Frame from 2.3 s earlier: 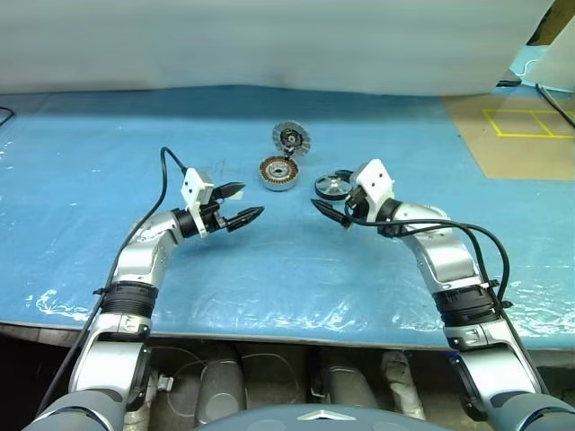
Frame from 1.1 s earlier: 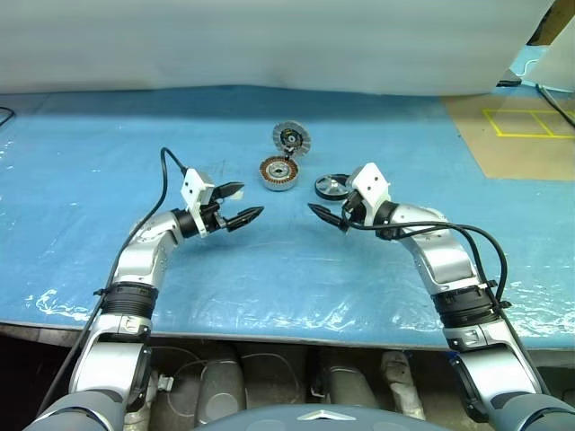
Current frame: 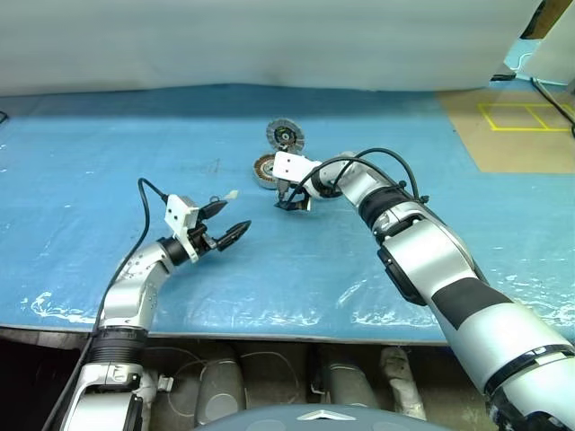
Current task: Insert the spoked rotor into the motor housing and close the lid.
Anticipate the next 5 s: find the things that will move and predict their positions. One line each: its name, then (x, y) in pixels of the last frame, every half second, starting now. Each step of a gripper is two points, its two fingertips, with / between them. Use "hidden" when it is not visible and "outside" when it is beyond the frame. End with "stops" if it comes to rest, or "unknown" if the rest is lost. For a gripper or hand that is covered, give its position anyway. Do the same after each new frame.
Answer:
motor housing with copper windings: (272, 171) (268, 171) (267, 171) (271, 170) (277, 168) (282, 166) (278, 189) (275, 227) (271, 234) (272, 233) (275, 232)
round silver motor lid: (285, 136) (280, 135) (279, 135) (284, 136) (291, 138) (299, 141) (290, 158) (277, 187) (272, 193) (274, 191) (277, 190)
left gripper: (227, 201)/(252, 221) (227, 184)/(253, 201) (221, 182)/(247, 199) (209, 203)/(237, 220) (213, 200)/(242, 216) (217, 196)/(246, 212) (222, 195)/(250, 211) (229, 195)/(256, 212) (236, 221)/(255, 247) (236, 230)/(254, 259) (217, 207)/(238, 228)
right gripper: (275, 206)/(293, 182) (264, 193)/(284, 173) (254, 192)/(276, 172) (255, 211)/(275, 185) (265, 199)/(281, 178) (276, 188)/(286, 170) (280, 208)/(285, 190) (285, 243)/(285, 223) (282, 256)/(279, 240) (283, 238)/(276, 223) (298, 210)/(300, 199)

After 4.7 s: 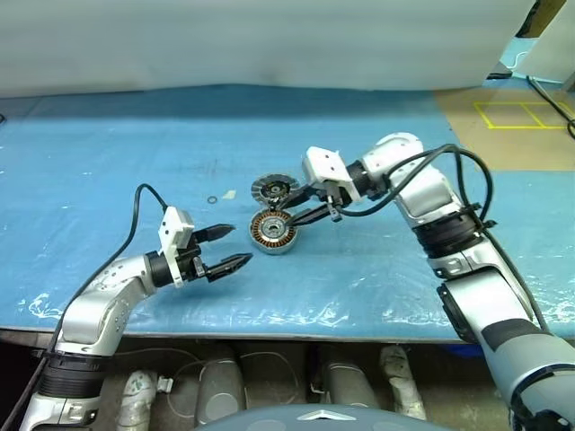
spoked rotor: (325, 184) (328, 184) (333, 186) stops
small metal washer: (212, 199) (214, 199) (220, 198) (221, 198) (222, 198) (226, 202) (230, 205) (256, 215) (293, 225) (287, 228) (289, 232)
left gripper: (235, 227)/(252, 255) (205, 194)/(229, 210) (208, 184)/(234, 194) (208, 187)/(235, 197) (208, 190)/(235, 201) (217, 196)/(236, 204) (226, 201)/(236, 206) (254, 211)/(259, 216) (293, 221)/(296, 227) (287, 224)/(289, 232) (289, 226)/(294, 237)
right gripper: (286, 224)/(277, 207) (305, 201)/(315, 193) (282, 233)/(288, 220) (280, 232)/(287, 218) (285, 233)/(292, 221) (286, 233)/(293, 220) (286, 233)/(294, 220) (295, 237)/(302, 224) (304, 246)/(310, 233) stops

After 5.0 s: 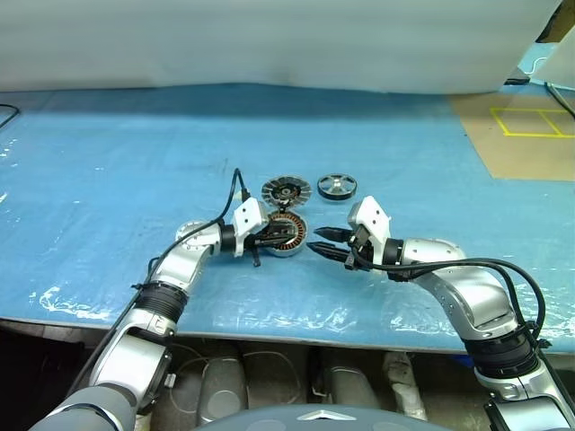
left gripper: (289, 226)/(294, 237) (285, 223)/(288, 234) (286, 222)/(289, 233) (287, 222)/(291, 233) (279, 222)/(284, 235) (259, 221)/(267, 237) (247, 226)/(256, 245) (249, 225)/(259, 246) (253, 225)/(263, 246) stops
right gripper: (306, 243)/(314, 231) (306, 244)/(313, 232) (306, 248)/(312, 235) (306, 250)/(313, 236) (302, 247)/(309, 236) (295, 241)/(299, 234) (281, 230)/(284, 227) (272, 223)/(275, 220) (278, 214)/(280, 209) (270, 198)/(272, 193) (271, 224)/(274, 221)

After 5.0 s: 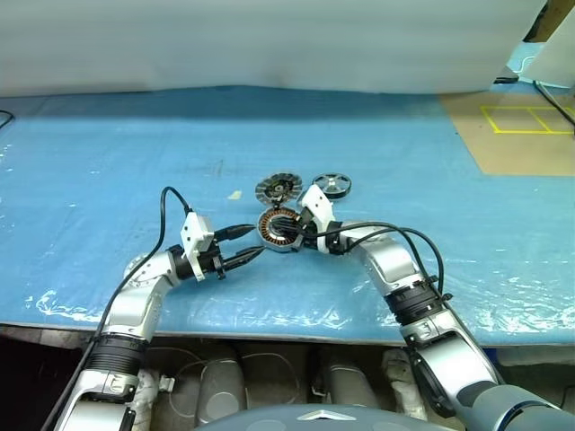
spoked rotor: (332, 186) (332, 186) (330, 185) (332, 184) (331, 184) (324, 187) (310, 195) (296, 204) (288, 203) (285, 212) (284, 211)
left gripper: (256, 226)/(265, 247) (274, 209)/(280, 231) (283, 197)/(293, 218) (284, 199)/(295, 219) (283, 202)/(294, 222) (276, 209)/(287, 228) (259, 216)/(271, 235) (243, 224)/(254, 242) (247, 224)/(258, 243) (252, 224)/(262, 245) (254, 225)/(265, 245)
right gripper: (271, 224)/(274, 221) (319, 190)/(322, 186) (339, 176)/(342, 170) (332, 189)/(336, 176) (333, 195)/(332, 177) (325, 198)/(325, 180) (312, 207)/(314, 187) (299, 216)/(303, 195) (290, 215)/(291, 192) (290, 223)/(289, 200) (290, 222)/(287, 200)

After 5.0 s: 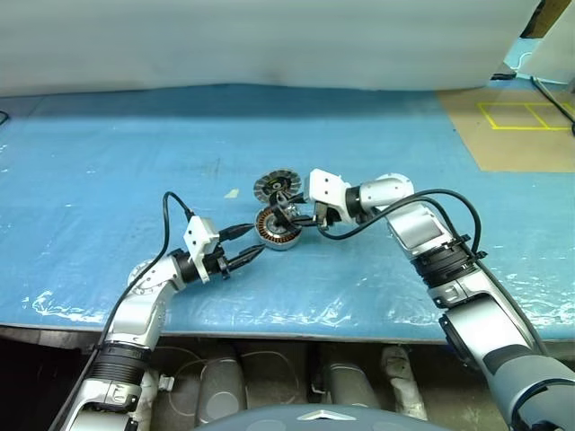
motor housing with copper windings: (279, 227) (280, 229) (279, 228) (279, 228) (282, 229) (286, 230) (290, 229) (294, 229) stops
round silver motor lid: (277, 186) (282, 189) (279, 187) (279, 187) (283, 189) (287, 189) (292, 191) (296, 214) (300, 224) stops
spoked rotor: (284, 211) (281, 224) (279, 224) (279, 224) (282, 225) (286, 226) (290, 226) (294, 225) hidden hidden hidden
left gripper: (254, 225)/(265, 245) (254, 226)/(265, 246) (254, 227)/(265, 247) (252, 225)/(263, 244) (247, 213)/(259, 231) (237, 154)/(251, 163) (288, 162)/(296, 167) (308, 206)/(313, 211) (306, 222)/(310, 226) (304, 240)/(307, 245) (298, 227)/(301, 232)
right gripper: (290, 222)/(287, 200) (283, 239)/(287, 206) (280, 233)/(278, 199) (270, 227)/(272, 222) (278, 222)/(279, 217) (294, 224)/(296, 221) (303, 236)/(305, 232) (308, 239)/(311, 235) (329, 260)/(332, 256) (320, 249)/(323, 244) (309, 235)/(311, 232)

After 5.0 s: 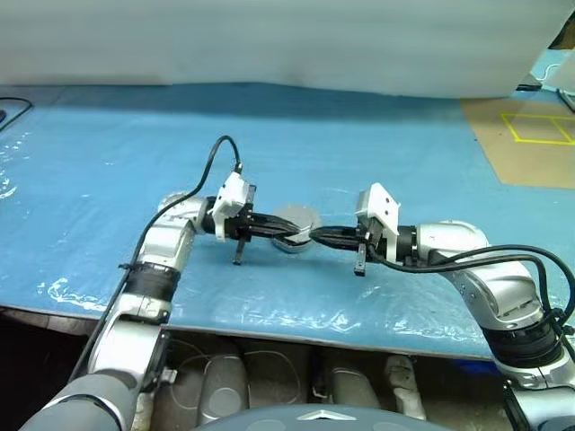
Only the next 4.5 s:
motor housing with copper windings: (295, 231) (288, 230) (284, 229) (282, 227) (281, 227) (277, 223) (276, 223) (278, 224) (280, 226) (283, 228)
round silver motor lid: (297, 224) (290, 223) (287, 222) (285, 221) (284, 221) (277, 219) (276, 219) (278, 220) (280, 221) (283, 222)
left gripper: (298, 227)/(301, 232) (257, 252)/(259, 256) (255, 246)/(257, 250) (258, 250)/(260, 253) (255, 251)/(257, 254) (252, 251)/(254, 254) (250, 239)/(253, 242) (252, 215)/(254, 219) (256, 215)/(259, 219) (261, 215)/(263, 218)
right gripper: (309, 235)/(311, 232) (285, 207)/(292, 191) (273, 240)/(286, 204) (270, 234)/(285, 201) (273, 231)/(285, 203) (264, 226)/(277, 201) (263, 226)/(276, 201) (264, 228)/(277, 202) (266, 231)/(280, 203) (268, 234)/(282, 204)

